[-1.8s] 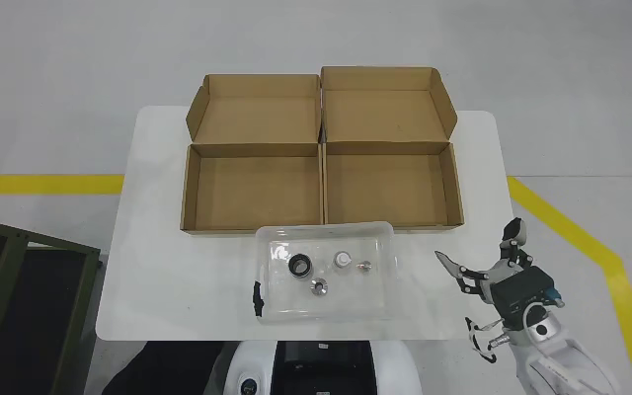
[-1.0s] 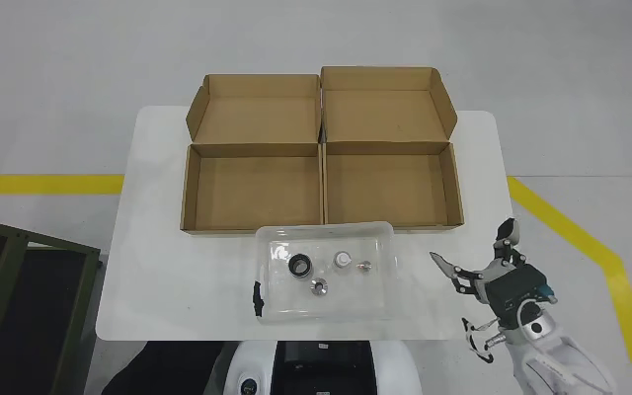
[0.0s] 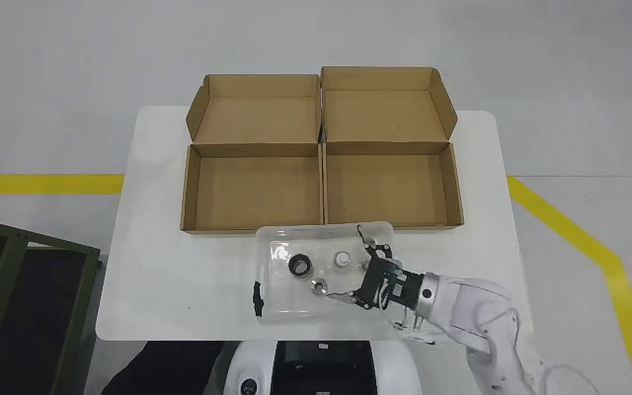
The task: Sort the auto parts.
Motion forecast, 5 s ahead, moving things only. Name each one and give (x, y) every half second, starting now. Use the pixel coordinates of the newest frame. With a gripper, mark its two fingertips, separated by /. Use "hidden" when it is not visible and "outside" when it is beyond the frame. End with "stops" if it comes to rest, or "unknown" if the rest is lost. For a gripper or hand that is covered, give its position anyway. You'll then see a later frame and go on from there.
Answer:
small white bottle: (342, 261) (342, 261) (341, 261) (339, 261) (335, 253) (340, 223) (365, 188) (380, 179) (363, 188) (345, 197) (354, 189)
robot's right gripper: (328, 298)/(354, 229) (331, 300)/(350, 234) (331, 289)/(348, 238) (333, 267)/(339, 250) (325, 265)/(332, 245) (329, 231)/(343, 208) (355, 194)/(376, 168) (371, 187)/(396, 156) (338, 193)/(355, 170) (335, 205)/(347, 188) (349, 190)/(359, 176)

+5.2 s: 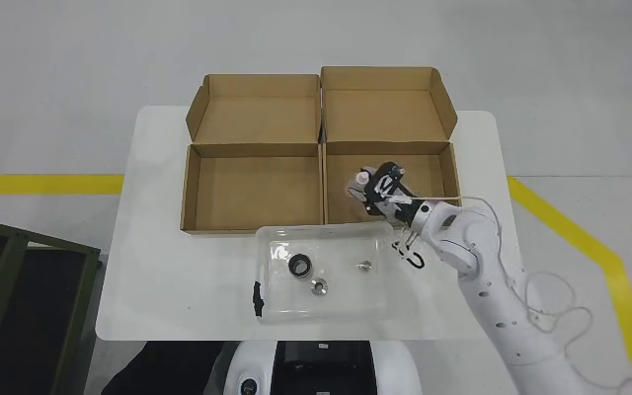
small metal part with yellowish end: (364, 267) (364, 267) (364, 267) (364, 267) hidden hidden hidden (366, 267) (364, 267) (347, 260) (323, 245)
robot's right gripper: (349, 187)/(359, 174) (343, 192)/(352, 179) (339, 202)/(366, 165) (332, 224)/(367, 164) (345, 291)/(361, 222) (360, 304)/(371, 238) (361, 289)/(365, 246) (362, 279)/(364, 253) (362, 270)/(362, 260) (343, 267)/(344, 255) (317, 249)/(322, 236)

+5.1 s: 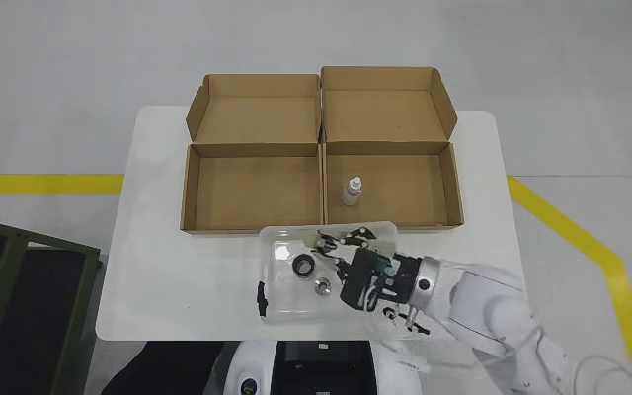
small metal part with yellowish end: (318, 242) (314, 213) (302, 206) (287, 209) (332, 219) (389, 209) (399, 202) (396, 196) (390, 197) (380, 197) (379, 196)
robot's right gripper: (313, 246)/(318, 232) (312, 216)/(321, 199) (298, 221)/(307, 199) (278, 212)/(286, 193) (321, 224)/(327, 210) (384, 215)/(390, 204) (388, 194)/(394, 185) (387, 194)/(392, 185) (382, 196)/(387, 187) (375, 195)/(380, 187) (368, 205)/(382, 180)

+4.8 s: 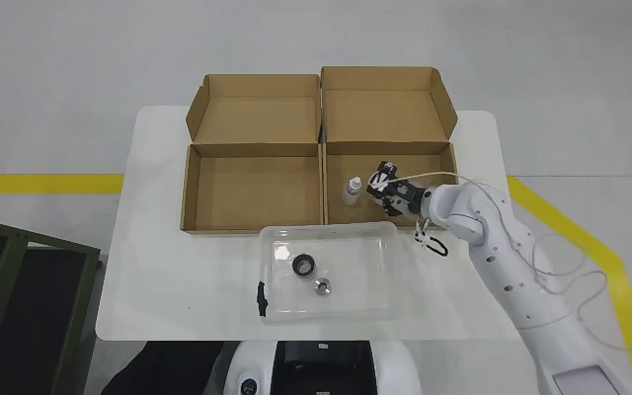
silver metal cylinder: (323, 286) (323, 286) (323, 286) (323, 286) (323, 286) (323, 286) (322, 286) (320, 286) (325, 276) (328, 260) (327, 232)
robot's right gripper: (372, 199)/(379, 187) (366, 210)/(392, 165) (363, 226)/(389, 167) (338, 276)/(350, 208) (334, 294)/(338, 232) (327, 297)/(328, 254) (320, 303)/(319, 265) (318, 302)/(317, 273) (319, 287)/(318, 269) (326, 268)/(327, 248) (317, 243)/(321, 221)

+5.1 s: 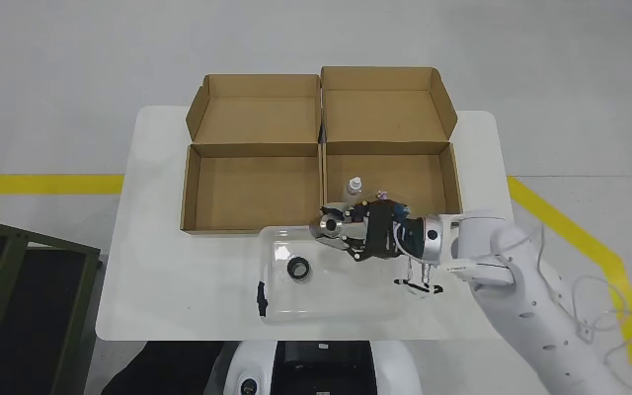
silver metal cylinder: (327, 226) (356, 151) (349, 142) (346, 143) (346, 143) (346, 143) (337, 147) (315, 156) (297, 162) (285, 172) (285, 182)
robot's right gripper: (317, 235)/(321, 212) (336, 182)/(345, 151) (334, 156)/(343, 125) (334, 156)/(343, 124) (334, 156)/(343, 124) (334, 156)/(343, 124) (330, 161)/(338, 131) (303, 170)/(308, 143) (286, 172)/(291, 150) (274, 180)/(280, 161) (270, 193)/(275, 176)

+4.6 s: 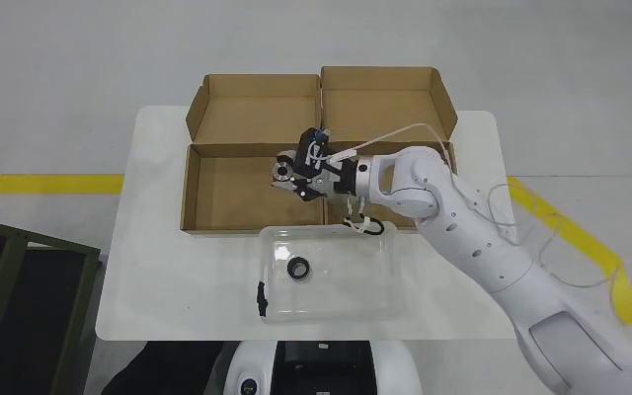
silver metal cylinder: (282, 174) (285, 184) (288, 194) (292, 203) (298, 209) stops
black bearing ring: (298, 269) (298, 269) (298, 269) (298, 269) (298, 269) (298, 269) (298, 269) hidden (298, 269) (297, 267) (288, 261)
robot's right gripper: (273, 182)/(279, 163) (270, 194)/(276, 178) (277, 205)/(283, 190) (283, 210)/(289, 196) (283, 213)/(292, 191) (268, 210)/(277, 179) (273, 250)/(277, 212) (284, 299)/(285, 228) (293, 312)/(293, 245) (293, 292)/(296, 246) (287, 282)/(289, 254)

